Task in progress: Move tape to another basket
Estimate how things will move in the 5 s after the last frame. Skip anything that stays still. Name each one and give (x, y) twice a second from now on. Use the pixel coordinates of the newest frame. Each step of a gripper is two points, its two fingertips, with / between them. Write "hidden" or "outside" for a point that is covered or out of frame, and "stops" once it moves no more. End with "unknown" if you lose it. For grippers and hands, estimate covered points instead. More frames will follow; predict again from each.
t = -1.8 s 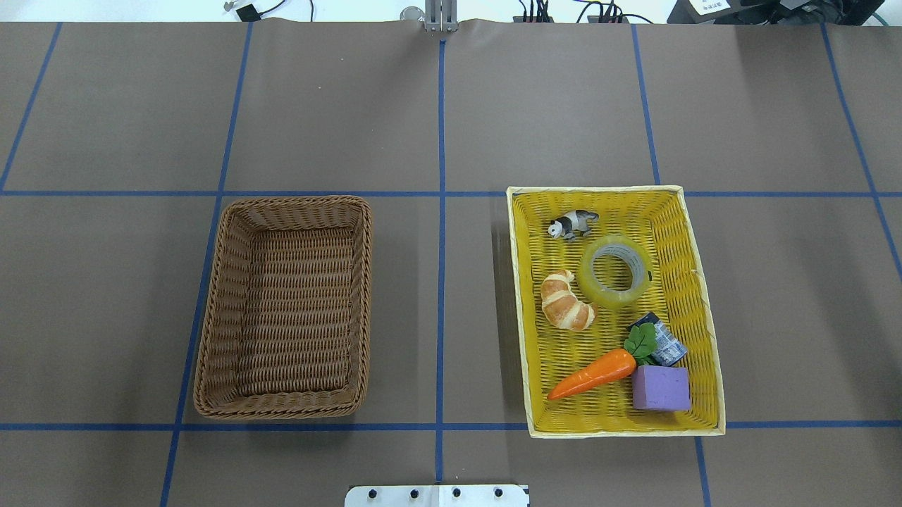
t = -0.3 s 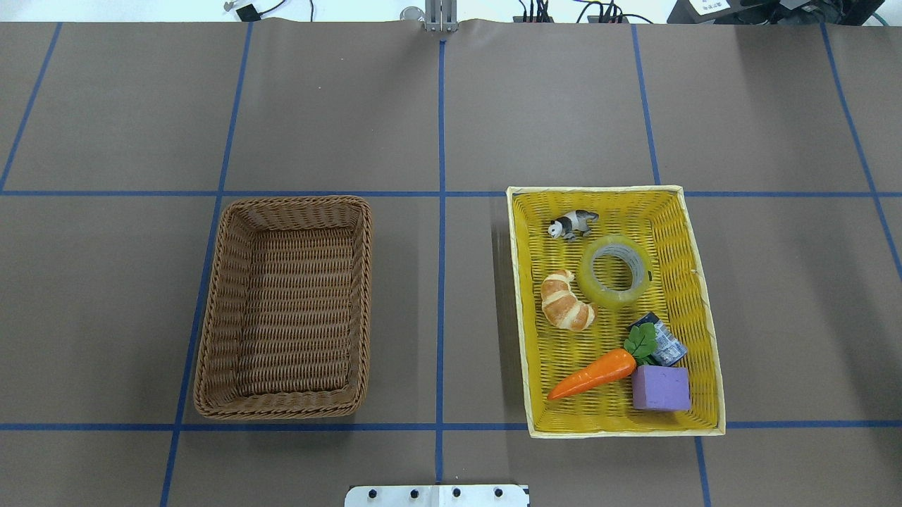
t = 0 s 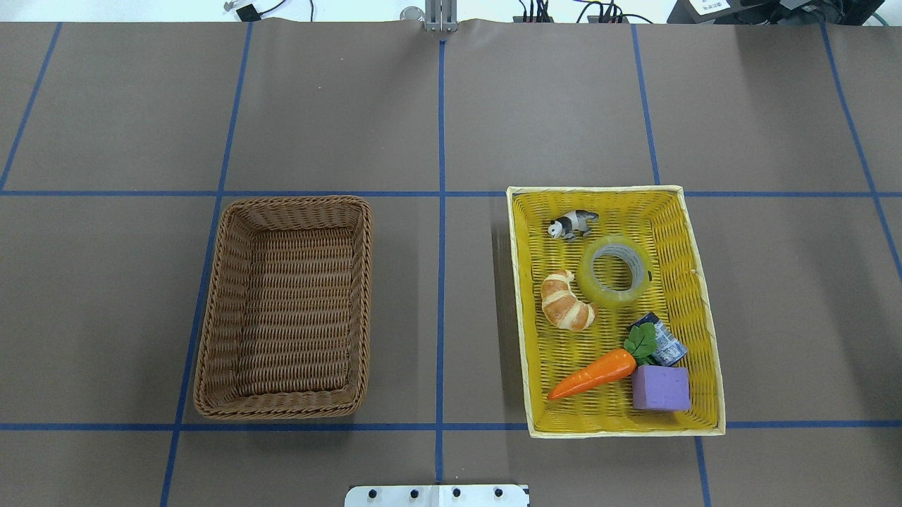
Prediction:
yellow tape roll: (615, 272) (615, 272) (615, 272) (615, 272) (615, 272) (629, 253) (649, 228) (666, 194) (625, 139) (566, 110) (487, 114)
robot's left gripper: outside outside outside outside outside outside outside outside outside (73, 93)/(103, 99) (216, 117)/(246, 125)
robot's right gripper: outside (884, 153)/outside (727, 184)/(770, 167) (634, 242)/(679, 221) (625, 265)/(659, 242) (619, 268)/(646, 247) (647, 242)/(655, 234) (681, 181)/(691, 173) (644, 126)/(656, 121) (590, 105)/(602, 102) (513, 112)/(525, 110)

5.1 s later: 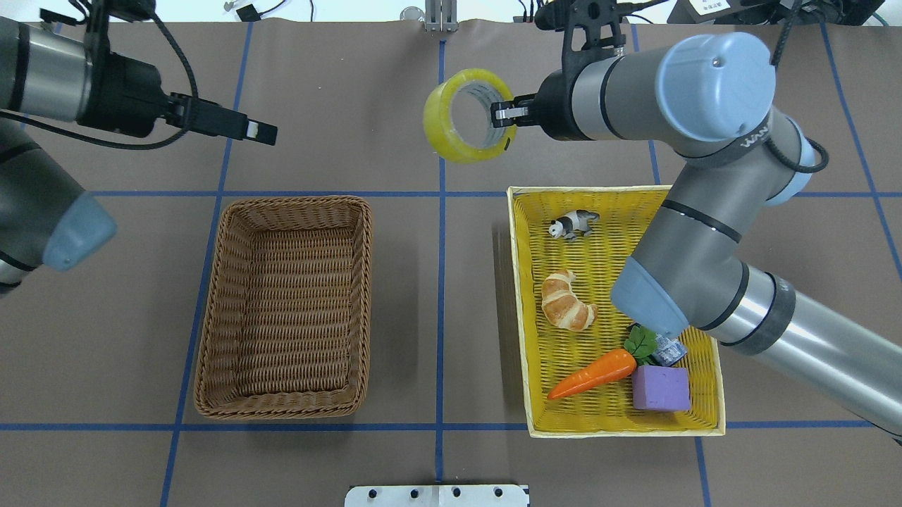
yellow tape roll: (469, 115) (423, 139) (403, 154) (395, 159) (389, 161) (383, 163) (364, 176) (332, 201) (316, 215) (309, 229) (309, 239)
robot's left gripper: (242, 124)/(272, 133) (319, 138)/(349, 136) (334, 143)/(365, 140) (340, 151)/(371, 148) (352, 147)/(375, 139) (354, 141)/(372, 131) (338, 154)/(356, 145) (301, 185)/(316, 173) (286, 201)/(300, 190) (287, 214)/(300, 204) (289, 225)/(303, 218)
robot's right gripper: (496, 115)/(509, 113) (448, 137)/(461, 135) (429, 155)/(443, 152) (419, 156)/(433, 154) (411, 165)/(425, 162) (411, 178)/(454, 169) (498, 135)/(554, 134) (652, 94)/(707, 83) (804, 106)/(858, 92) outside outside

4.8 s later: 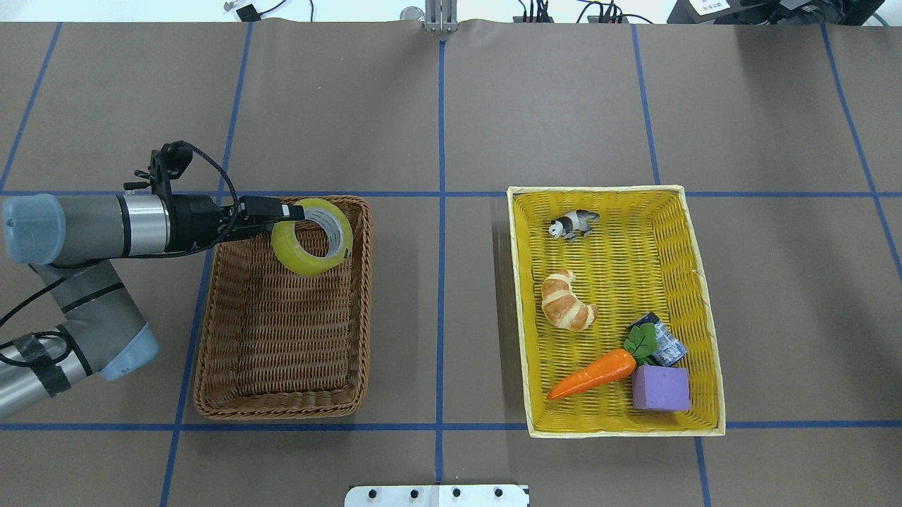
yellow tape roll: (311, 237) (304, 243) (297, 250) stops
robot's left gripper: (289, 221)/(303, 212) (286, 229)/(301, 224) (261, 204)/(286, 198) (188, 145)/(214, 141) (33, 104)/(72, 111) outside outside outside outside outside outside

